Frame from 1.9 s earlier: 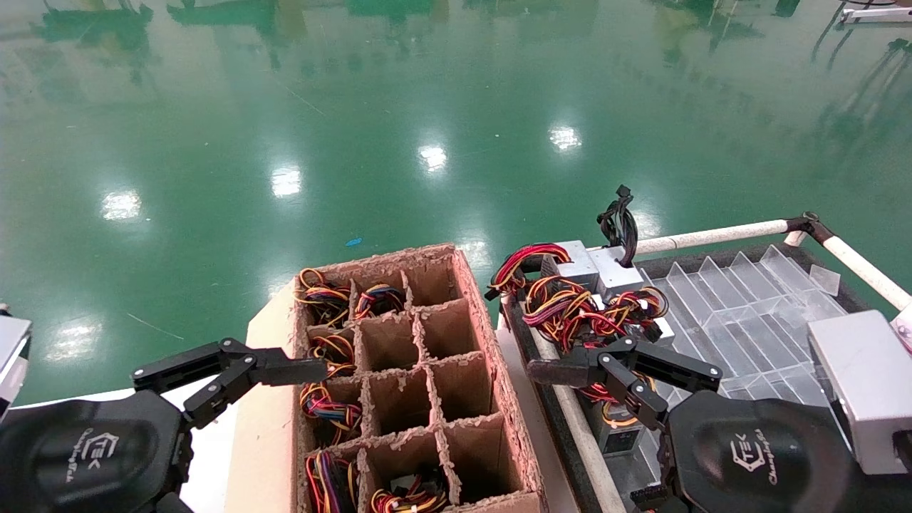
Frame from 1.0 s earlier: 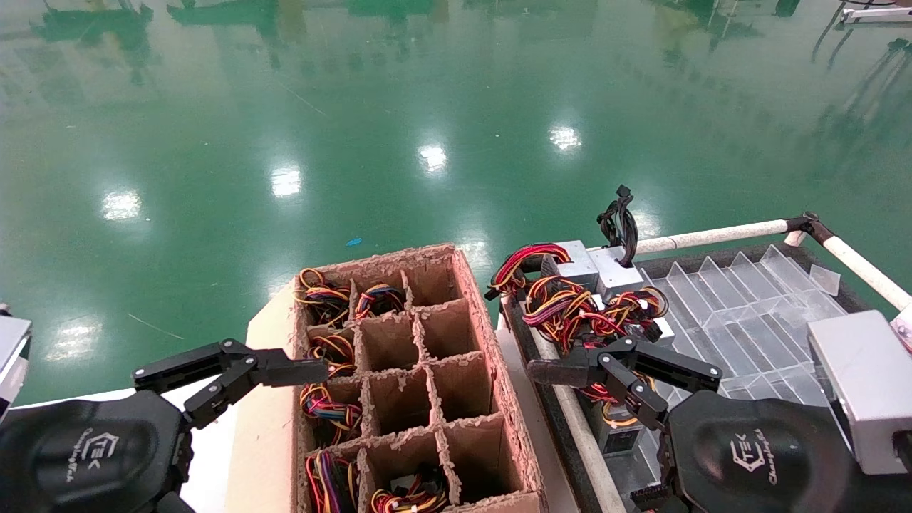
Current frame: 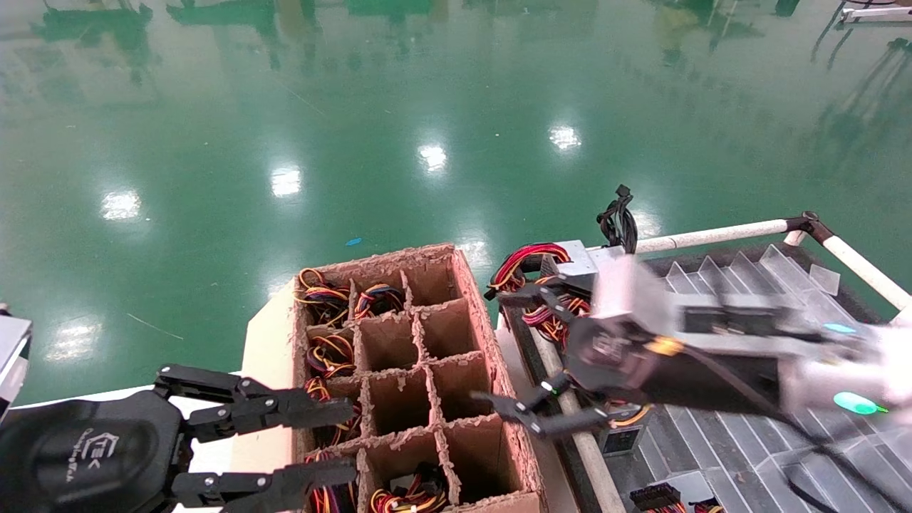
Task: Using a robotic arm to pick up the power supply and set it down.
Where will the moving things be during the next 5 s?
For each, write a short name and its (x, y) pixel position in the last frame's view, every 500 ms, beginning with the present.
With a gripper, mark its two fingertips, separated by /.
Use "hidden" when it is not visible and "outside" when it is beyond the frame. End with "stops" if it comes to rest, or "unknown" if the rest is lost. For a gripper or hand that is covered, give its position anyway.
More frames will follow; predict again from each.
robot's left gripper: (345, 479)/(347, 399) (352, 448)/(352, 424) (352, 440)/(353, 432) (352, 440)/(353, 432) (352, 440)/(353, 432) (352, 440)/(353, 432) (352, 440)/(353, 432) (352, 440)/(353, 432) (352, 440)/(353, 431) (351, 455)/(351, 418) (339, 494)/(342, 389)
robot's right gripper: (492, 398)/(510, 321) (434, 362)/(444, 297) (415, 337)/(420, 278) (405, 331)/(404, 274) (398, 314)/(393, 259) (401, 314)/(392, 261) (385, 322)/(381, 268) (366, 328)/(381, 276) (335, 364)/(367, 313) (332, 410)/(363, 355) (316, 441)/(346, 381)

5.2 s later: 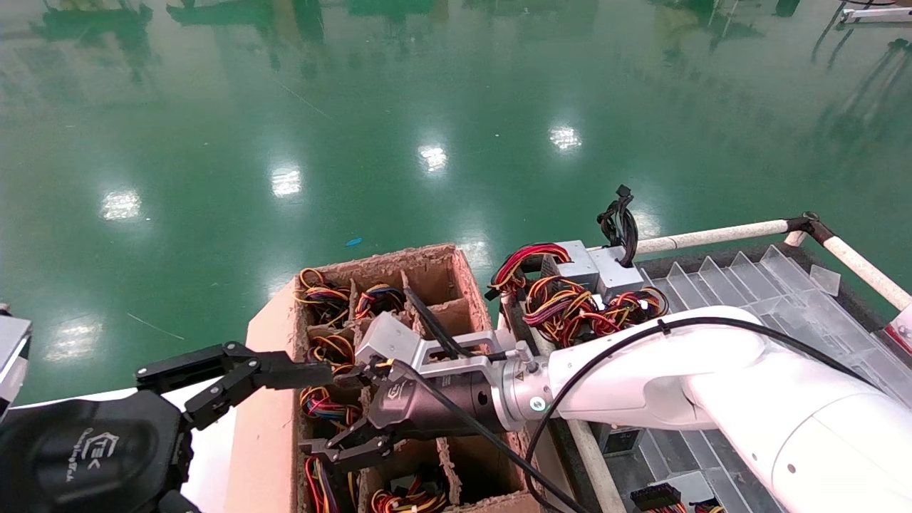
grey power supply with coloured cables: (335, 416) (335, 416) (335, 413) (341, 372) (387, 253) (521, 200) (644, 169) (712, 237) (722, 327) (698, 354) (685, 373)
robot's left gripper: (331, 511)/(336, 379) outside/(328, 368) stops
robot's right gripper: (312, 450)/(341, 392) (322, 441)/(342, 403) (333, 426)/(340, 413) (340, 340)/(343, 337) (400, 155)/(402, 153) (536, 45)/(539, 43) (665, 61)/(667, 58) (728, 149)/(730, 146) (738, 256)/(739, 252) (735, 287)/(736, 283) (710, 310)/(710, 306)

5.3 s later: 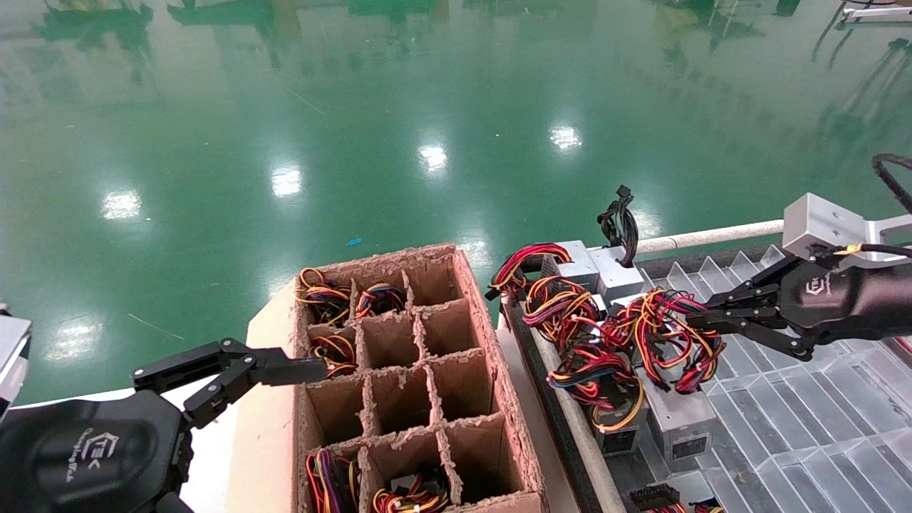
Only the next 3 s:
grey power supply with coloured cables: (677, 385) (686, 392) (694, 399) (697, 403) (690, 403) stops
robot's right gripper: (701, 321)/(701, 318) (717, 331)/(718, 328) (746, 357)/(746, 354) (731, 348)/(732, 345) (717, 341)/(719, 337) (706, 309)/(712, 292) (664, 330)/(675, 288)

